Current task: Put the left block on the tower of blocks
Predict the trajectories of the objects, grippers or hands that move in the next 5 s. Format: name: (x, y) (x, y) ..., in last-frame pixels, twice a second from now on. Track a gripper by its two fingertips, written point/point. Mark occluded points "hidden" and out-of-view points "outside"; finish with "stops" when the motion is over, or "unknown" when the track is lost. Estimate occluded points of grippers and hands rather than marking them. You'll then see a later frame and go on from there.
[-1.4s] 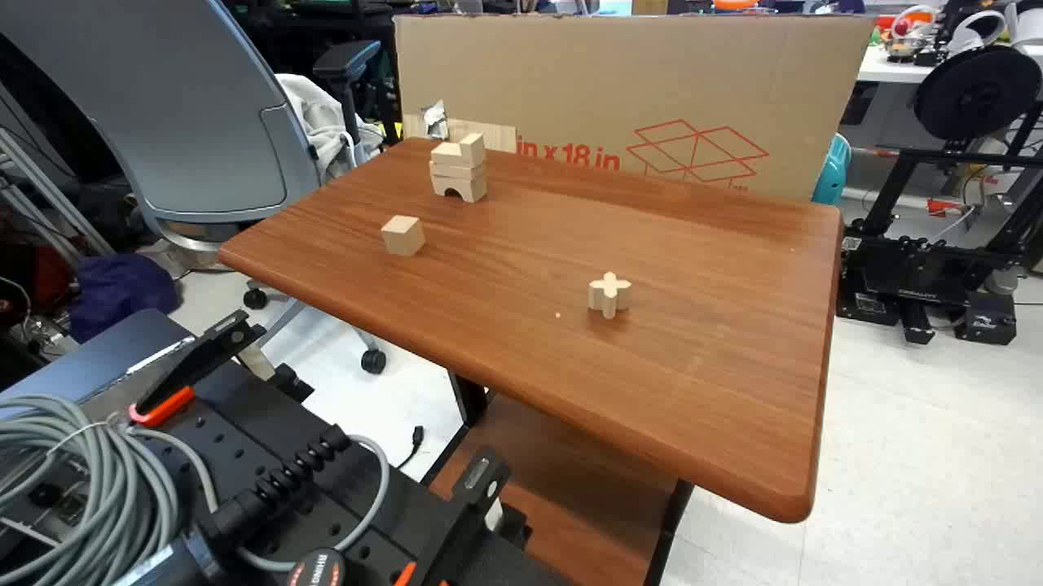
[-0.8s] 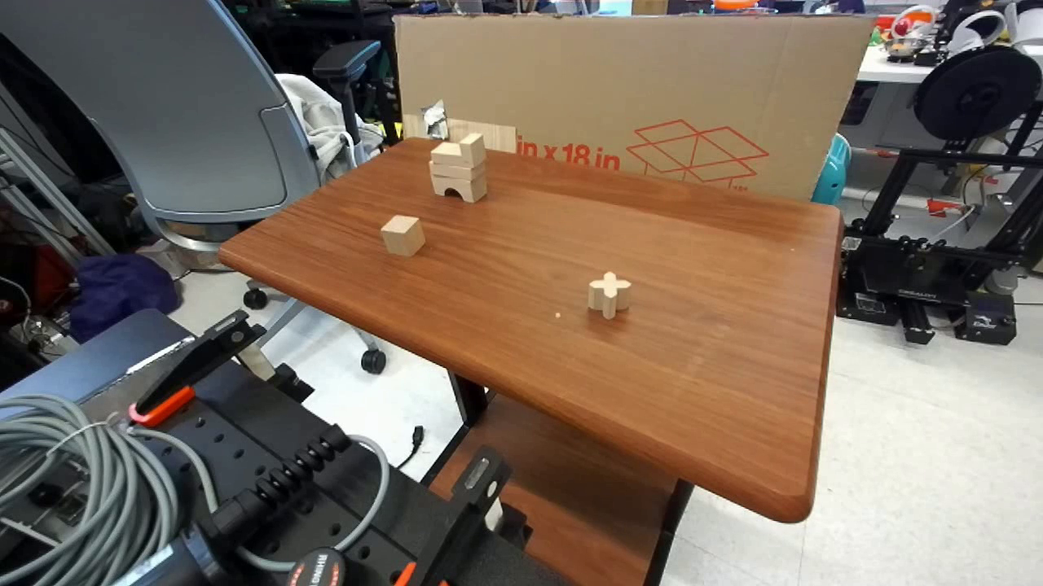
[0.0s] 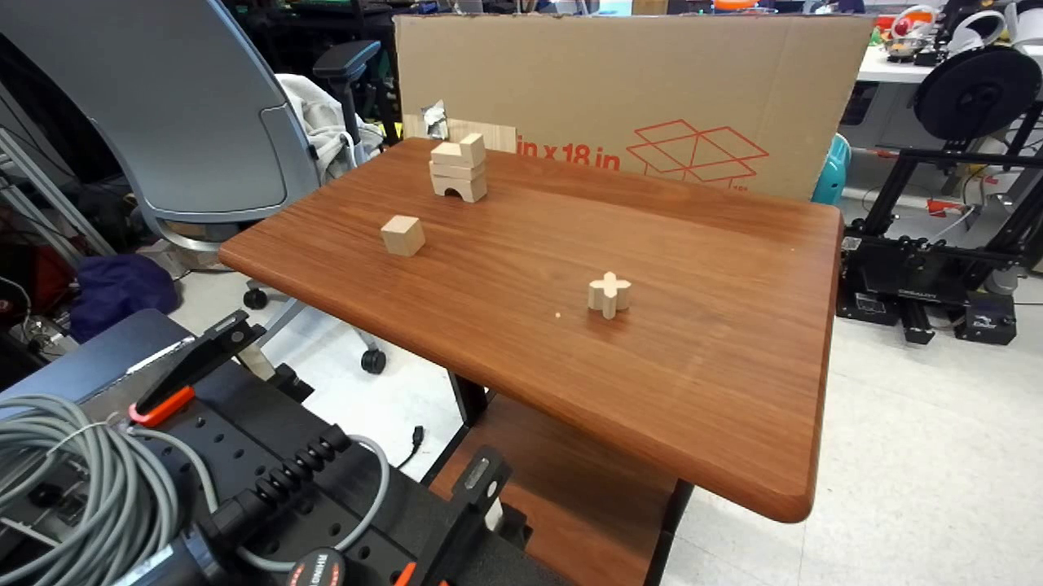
wooden cube: (402, 236) (402, 236) (402, 236) (402, 236) (402, 236) (402, 236) (424, 210) (411, 143) (410, 108) (424, 105) (438, 103)
gripper: outside outside (347, 106)/(268, 79) (416, 229)/(351, 197) (438, 254)/(371, 231) (422, 262)/(375, 253) (438, 233)/(413, 235) (436, 164)/(413, 165) (403, 84)/(382, 80) (422, 75)/(402, 70) (440, 121)/(422, 116)

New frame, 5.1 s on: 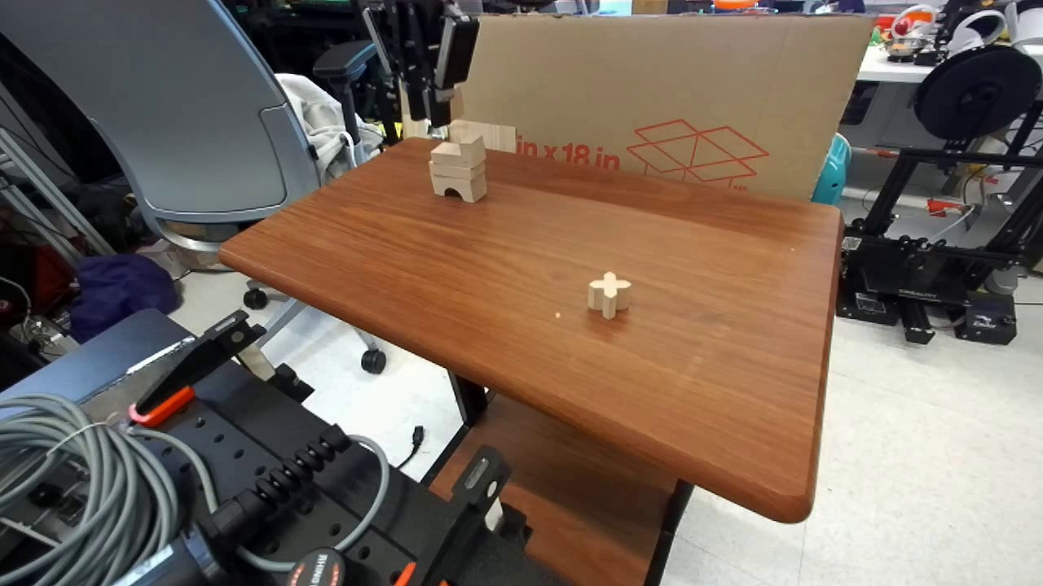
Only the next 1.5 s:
wooden cube: (440, 103) (443, 131) stops
gripper: (442, 127)/(424, 122) (444, 154)/(422, 147) (453, 127)/(404, 113) (434, 50)/(375, 41)

